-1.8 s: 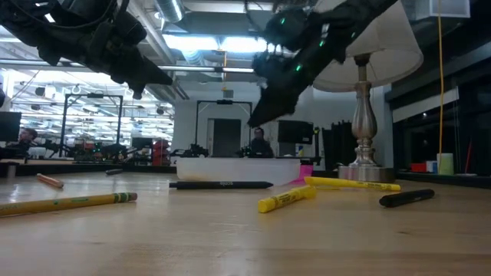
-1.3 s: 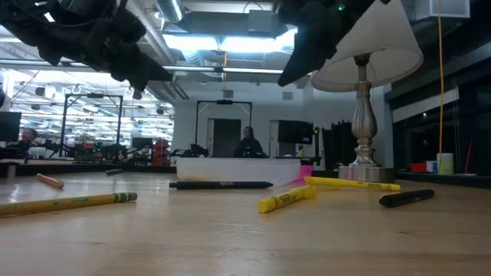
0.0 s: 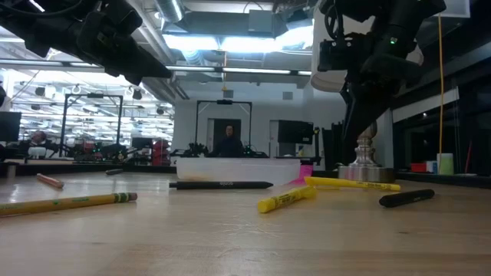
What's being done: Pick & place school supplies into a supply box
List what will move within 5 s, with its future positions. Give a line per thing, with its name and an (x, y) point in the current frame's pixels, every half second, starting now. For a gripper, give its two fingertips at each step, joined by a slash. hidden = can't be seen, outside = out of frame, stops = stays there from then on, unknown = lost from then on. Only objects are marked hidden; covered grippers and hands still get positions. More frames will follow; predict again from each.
yellow highlighter: (352, 184) (352, 184) (352, 184) (352, 184) (345, 169) (336, 151) (316, 125) (285, 94) (268, 91) (256, 113) (244, 134)
robot's right gripper: (348, 142)/(346, 141) (356, 166)/(353, 163) (349, 173)/(346, 171) (352, 192)/(348, 188) (350, 194)/(349, 193) (337, 166)/(337, 166) (310, 126)/(309, 126) (278, 94)/(278, 95) (264, 65)/(263, 66) (255, 82)/(256, 83) (240, 134)/(241, 135)

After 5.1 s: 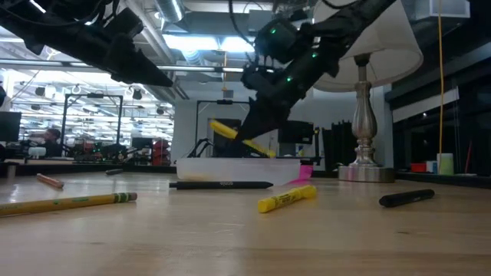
yellow highlighter: (242, 139) (235, 156) (229, 173) stops
robot's left gripper: (171, 84)/(171, 84) (171, 84)/(171, 84) (170, 85)/(170, 85) (156, 99)/(158, 98) (135, 118)/(139, 118) (124, 129)/(128, 129) (112, 137)/(122, 138) (117, 155)/(130, 156) (117, 160)/(131, 160) (115, 161)/(128, 161) (114, 158)/(125, 158)
robot's right gripper: (238, 140)/(239, 141) (238, 158)/(239, 159) (240, 148)/(242, 150) (239, 123)/(239, 123) (231, 106)/(231, 106) (226, 94)/(226, 94) (224, 87)/(224, 87) (216, 62)/(216, 62) (217, 67)/(217, 67) stops

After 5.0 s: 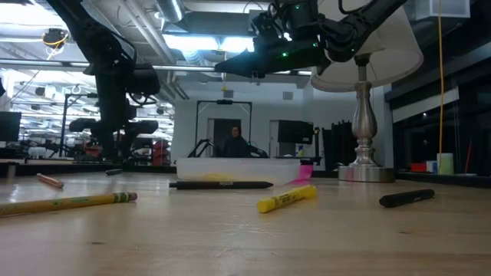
black pen: (114, 172) (114, 172) (115, 172) (116, 172) (130, 159) (169, 128) (198, 105) (203, 97) (209, 90) (224, 97) (239, 126)
robot's left gripper: (114, 158)/(125, 158) (109, 173)/(120, 174) (113, 175)/(115, 175) (109, 175)/(110, 175) (136, 158)/(136, 158) (172, 124)/(172, 124) (202, 103)/(202, 103) (206, 86)/(206, 86) (208, 92)/(208, 92) (220, 93)/(221, 93) (236, 128)/(236, 128)
robot's right gripper: (217, 67)/(217, 67) (217, 66)/(217, 67) (216, 61)/(216, 62) (215, 59)/(215, 60) (215, 60)/(215, 61) (231, 67)/(231, 68) (243, 81)/(243, 81) (276, 82)/(276, 83) (285, 82)/(285, 82) (286, 86)/(286, 86) (287, 79)/(287, 79)

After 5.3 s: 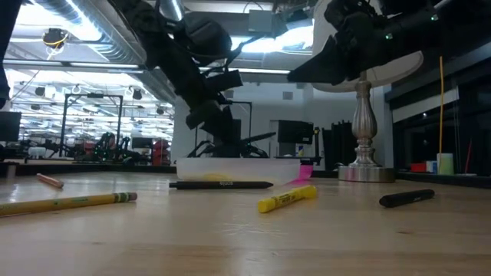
robot's left gripper: (236, 143)/(236, 143) (234, 145)/(234, 145) (233, 143)/(234, 146) (231, 109)/(230, 109) (179, 88)/(178, 87) (135, 73)/(135, 73) (121, 74)/(121, 74) (121, 74)/(121, 74) (123, 74)/(123, 74) (122, 74)/(122, 74) (113, 69)/(113, 69)
robot's right gripper: (288, 77)/(288, 77) (289, 78)/(289, 78) (289, 79)/(289, 79) (291, 84)/(291, 84) (292, 77)/(291, 78) (291, 75)/(291, 76) (292, 75)/(291, 76) (295, 75)/(294, 76) (337, 80)/(337, 80) (400, 93)/(399, 93) (408, 116)/(391, 119)

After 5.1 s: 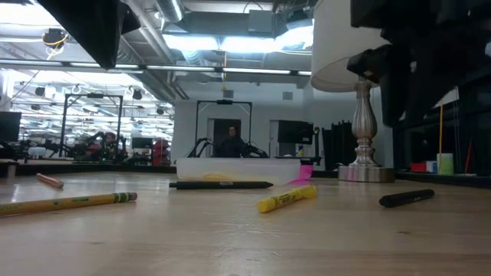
black pen: (407, 198) (407, 198) (407, 198) (407, 198) (414, 199) (423, 199) (390, 143) (357, 112) (331, 112) (317, 89) (293, 76)
robot's left gripper: (110, 67)/(110, 67) (107, 74)/(107, 73) (114, 77)/(114, 77) (115, 77)/(115, 77) (116, 76)/(116, 76) (121, 76)/(120, 76) (122, 77)/(122, 76) (129, 76)/(128, 76) (155, 95)/(155, 95) (165, 110)/(165, 110) (167, 108)/(166, 109)
robot's right gripper: (414, 126)/(393, 128) (433, 181)/(407, 177) (422, 196)/(399, 188) (429, 197)/(404, 190) (446, 223)/(419, 214) (439, 221)/(434, 219) (430, 155)/(425, 156) (361, 119)/(358, 120) (330, 116)/(328, 117) (310, 77)/(309, 78) (289, 77)/(288, 78)

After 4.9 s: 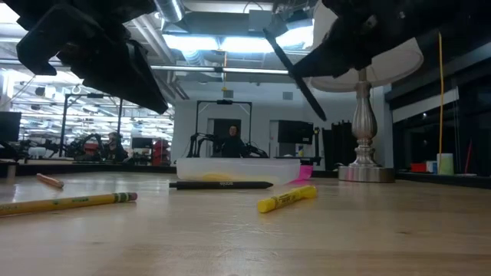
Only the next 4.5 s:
black pen: (295, 75) (284, 81) (267, 94) (247, 124) (241, 142) hidden hidden hidden hidden hidden
robot's left gripper: (166, 109)/(166, 109) (171, 104)/(171, 104) (170, 105)/(170, 105) (170, 105)/(170, 105) (170, 105)/(170, 106) (170, 105)/(170, 105) (167, 108)/(167, 108) (159, 94)/(159, 94) (134, 86)/(134, 86) (56, 100)/(56, 100)
robot's right gripper: (290, 73)/(290, 73) (280, 77)/(281, 78) (261, 92)/(262, 93) (240, 124)/(241, 124) (241, 145)/(242, 144) (240, 150)/(242, 149) (247, 131)/(249, 131) (290, 98)/(290, 98) (305, 104)/(304, 104) (305, 104)/(305, 105)

